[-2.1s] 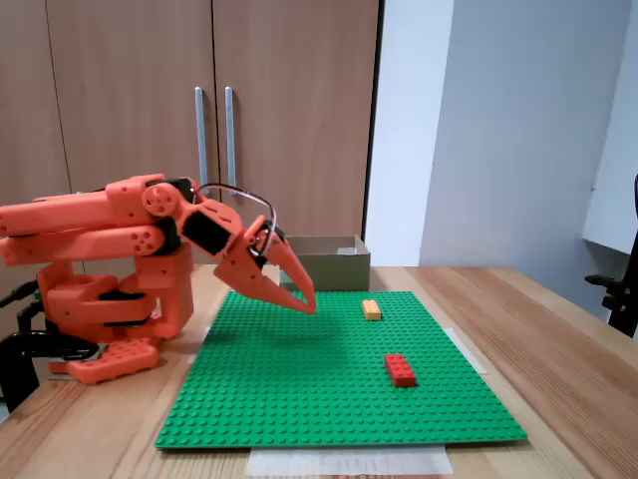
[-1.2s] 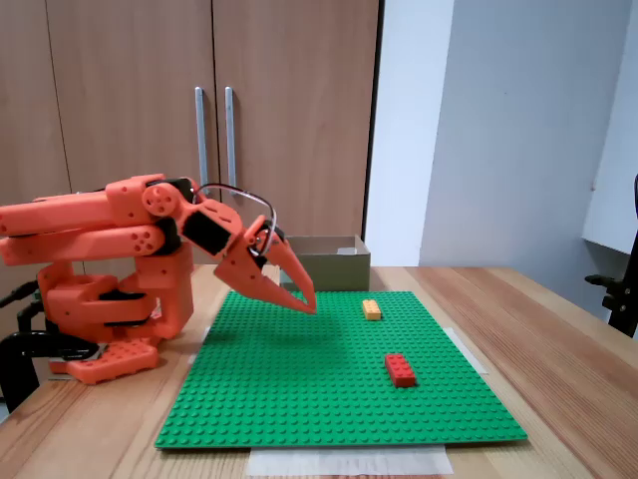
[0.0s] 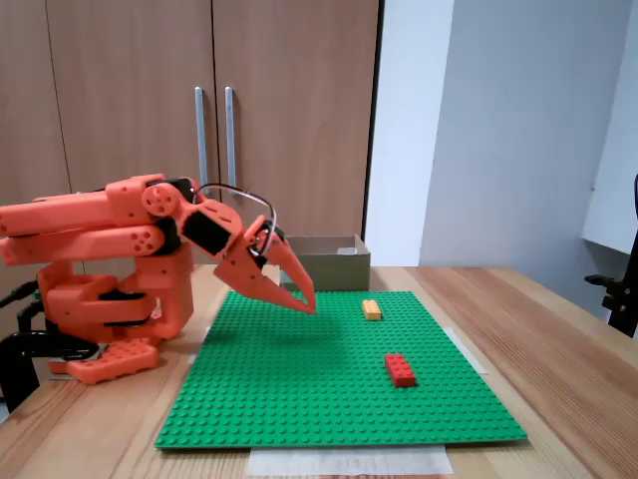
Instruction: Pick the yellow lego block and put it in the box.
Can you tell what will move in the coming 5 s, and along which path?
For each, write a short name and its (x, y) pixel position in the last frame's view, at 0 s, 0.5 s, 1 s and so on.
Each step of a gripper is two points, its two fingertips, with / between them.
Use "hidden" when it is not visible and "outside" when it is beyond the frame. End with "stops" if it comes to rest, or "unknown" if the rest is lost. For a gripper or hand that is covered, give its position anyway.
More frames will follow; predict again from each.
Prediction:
gripper: (305, 331)/(305, 331) (305, 331)/(305, 331) (304, 332)/(304, 332) (298, 315)/(299, 314) (307, 281)/(311, 278) (318, 261)/(346, 252) (327, 254)/(367, 246) (339, 257)/(382, 252) (352, 280)/(389, 277) (357, 300)/(392, 298) (362, 309)/(396, 307)

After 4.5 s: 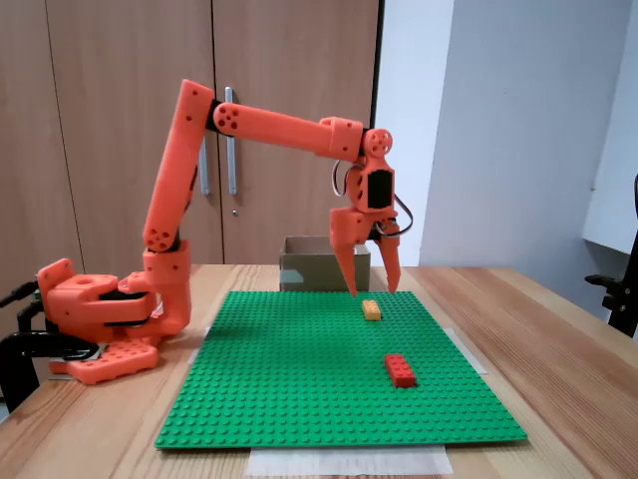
yellow lego block: (371, 309) (371, 309) (371, 309) (371, 309) (368, 308) (365, 308) (371, 289) (359, 238) (341, 217) (322, 206) (319, 225)
gripper: (357, 300)/(392, 298) (362, 309)/(396, 307) (358, 315)/(392, 314) (360, 316)/(394, 315) (360, 319)/(374, 319) (359, 319)/(368, 319) (366, 299)/(375, 298) (353, 236)/(361, 233) (329, 193)/(336, 189) (310, 195)/(314, 190) (313, 231)/(317, 228)

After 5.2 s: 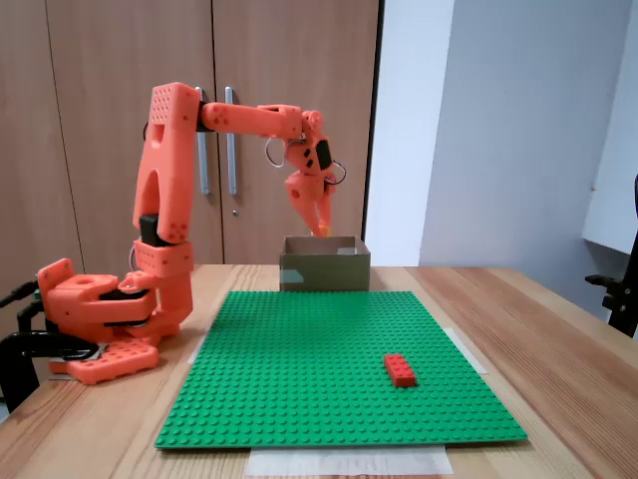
gripper: (319, 236)/(323, 232) (322, 260)/(326, 257) (320, 267)/(324, 264) (318, 268)/(322, 265) (314, 271)/(321, 266) (316, 268)/(325, 263) (329, 242)/(333, 238) (346, 225)/(346, 225) (367, 207)/(367, 207) (389, 190)/(389, 190) (357, 238)/(357, 238)

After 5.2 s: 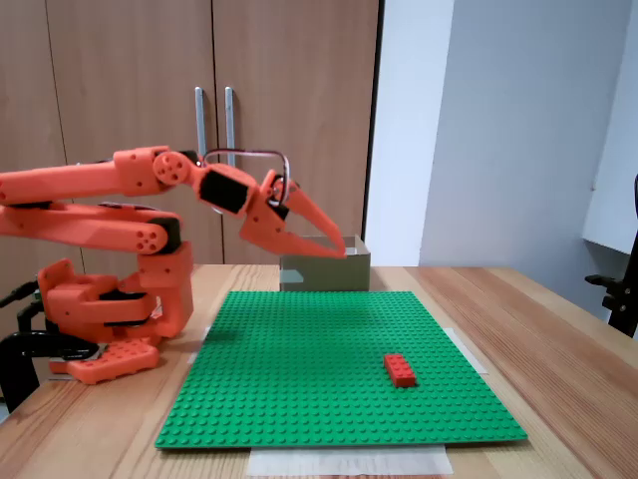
gripper: (344, 259)/(344, 259) (325, 301)/(325, 301) (306, 325)/(306, 325) stops

